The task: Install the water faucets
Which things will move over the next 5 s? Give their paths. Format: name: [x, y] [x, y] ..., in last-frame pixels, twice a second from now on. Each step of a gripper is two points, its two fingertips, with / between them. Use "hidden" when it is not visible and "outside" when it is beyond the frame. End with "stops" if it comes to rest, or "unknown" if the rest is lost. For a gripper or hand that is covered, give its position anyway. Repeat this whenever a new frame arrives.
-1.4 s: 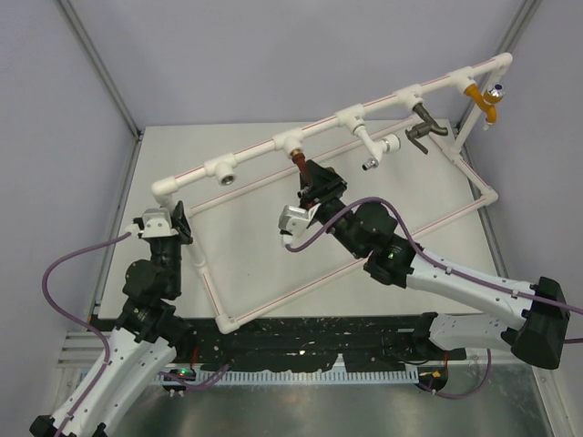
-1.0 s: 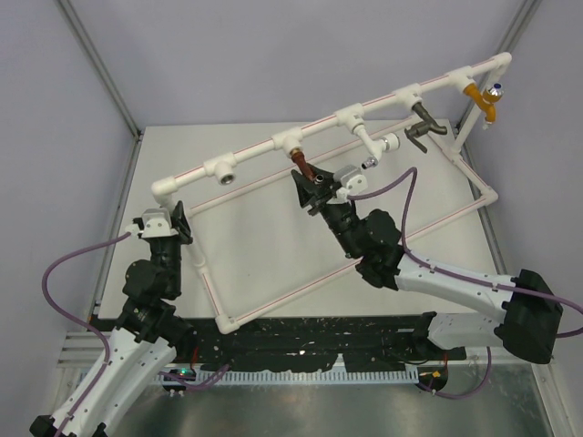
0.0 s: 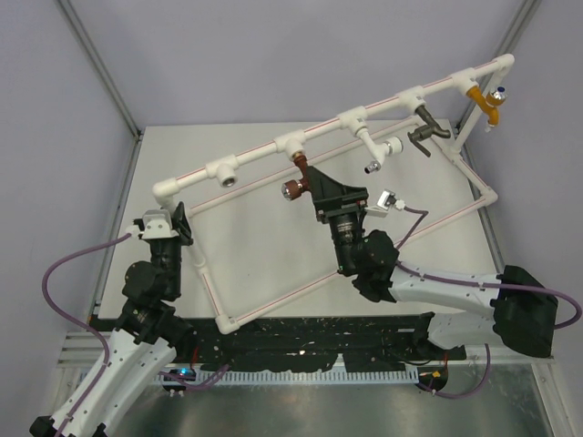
brown faucet: [306, 179] [306, 179] [306, 179] [306, 179] [304, 177] [314, 173] stops
robot's right gripper: [309, 168]/[312, 180] [335, 191]/[364, 180] [322, 210]/[342, 174] [302, 201]/[304, 175] [297, 172]/[300, 163] [300, 167]/[312, 164] [313, 161]/[312, 168] [325, 164]/[332, 173] [336, 191]/[370, 179] [321, 202]/[345, 174] [306, 190]/[313, 170]

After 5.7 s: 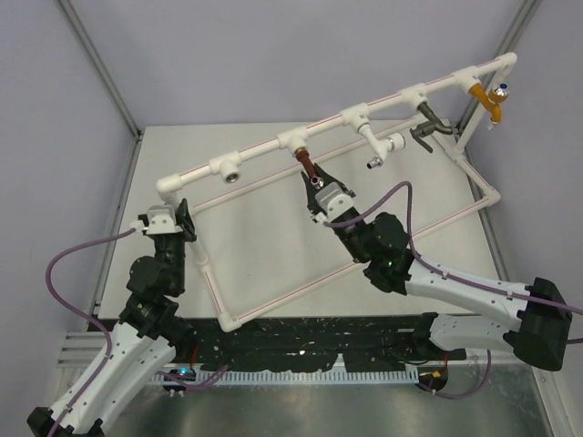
robot's right gripper: [304, 170]/[314, 163] [312, 163]/[313, 168] [338, 157]/[339, 167] [339, 180]/[377, 165] [322, 208]/[341, 172] [307, 198]/[306, 172] [298, 175]/[302, 162] [305, 158]/[317, 157] [338, 141]/[337, 157] [342, 164]/[364, 161] [335, 194]/[360, 164]

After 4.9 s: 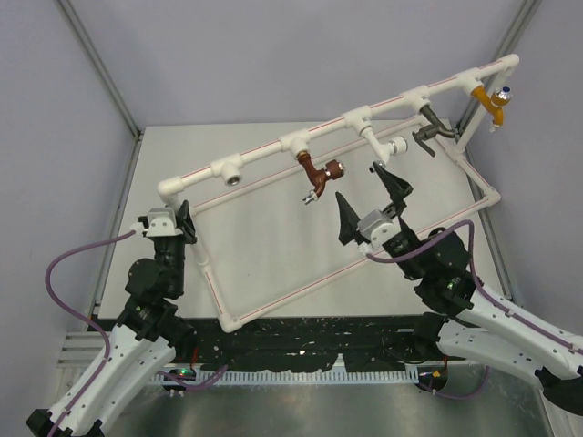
robot's right gripper: [337, 192]/[370, 163] [325, 186]/[328, 161] [308, 172]/[314, 159] [293, 165]/[299, 166] [315, 154]/[312, 164] [321, 175]/[339, 170] [335, 187]/[374, 157] [310, 209]/[320, 176] [298, 180]/[306, 163] [299, 167]/[311, 163] [309, 155]/[313, 164]

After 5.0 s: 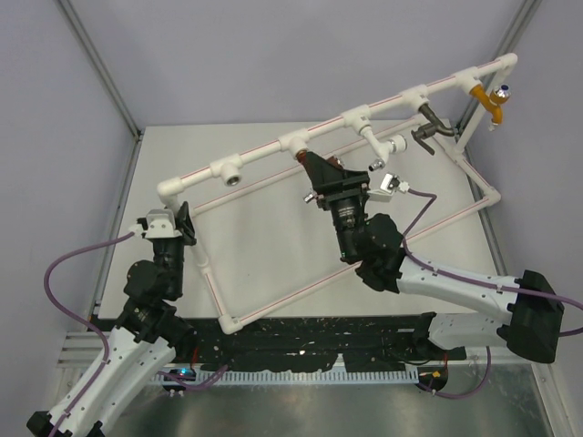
robot's right gripper: [311, 152]/[314, 163] [335, 155]/[368, 151] [333, 185]/[361, 157] [323, 187]/[326, 165] [312, 181]/[311, 162] [304, 169]/[312, 161] [307, 162]/[313, 163] [327, 149]/[350, 147] [314, 182]/[346, 146] [311, 204]/[309, 175] [306, 183]/[305, 164]

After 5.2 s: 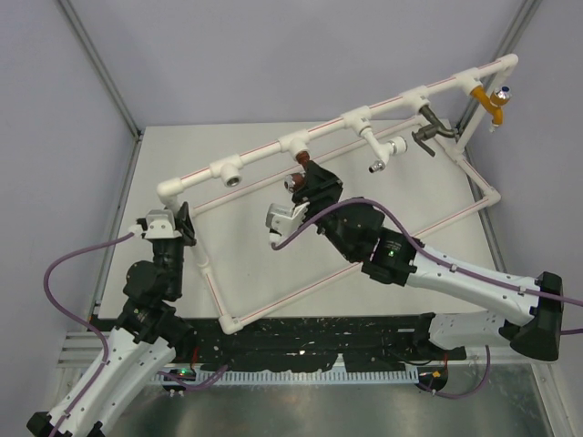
brown faucet: [307, 178] [312, 174] [318, 175] [318, 175] [318, 175] [317, 175] [314, 175] [308, 174] [309, 176] [305, 173] [291, 155]
white pipe frame with taps: [340, 189] [340, 189] [340, 189] [340, 189] [340, 189] [340, 189] [339, 189] [337, 188] [338, 189] [337, 186] [333, 173]
robot's left gripper: [174, 202]/[185, 202] [174, 202]/[185, 202] [174, 202]/[185, 202] [174, 202]/[185, 202] [174, 202]/[185, 202] [174, 202]/[185, 202] [174, 202]/[185, 202] [173, 202]/[184, 202] [174, 202]/[185, 202] [172, 199]/[183, 199] [161, 170]/[171, 168]
robot's right gripper: [304, 173]/[307, 163] [304, 166]/[314, 163] [325, 149]/[330, 158] [341, 163]/[370, 154] [332, 190]/[361, 154] [315, 205]/[325, 169] [303, 184]/[314, 172] [301, 168]/[307, 169] [313, 166]/[319, 171] [337, 206]/[360, 196] [355, 233]/[383, 230]

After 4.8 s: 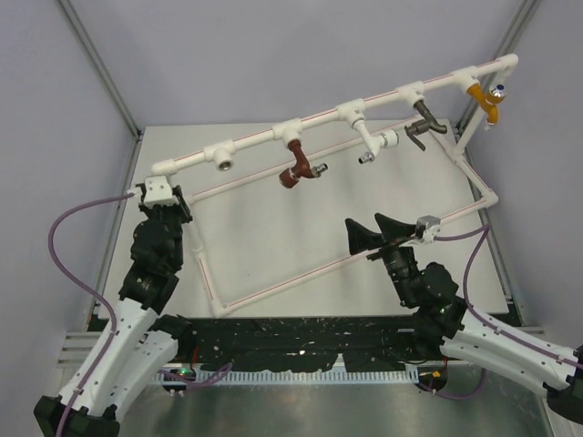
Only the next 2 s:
brown faucet: [299, 166] [279, 138] stops
white pipe frame with taps: [335, 181] [330, 160] stops
robot's left gripper: [166, 187]/[177, 185] [157, 147]/[167, 145] [142, 158]/[179, 149] [147, 225]/[181, 213] [128, 234]/[166, 222]
robot's right gripper: [347, 219]/[375, 214] [364, 238]/[390, 235] [371, 237]/[399, 237] [391, 228]/[424, 228] [450, 221]/[490, 230]

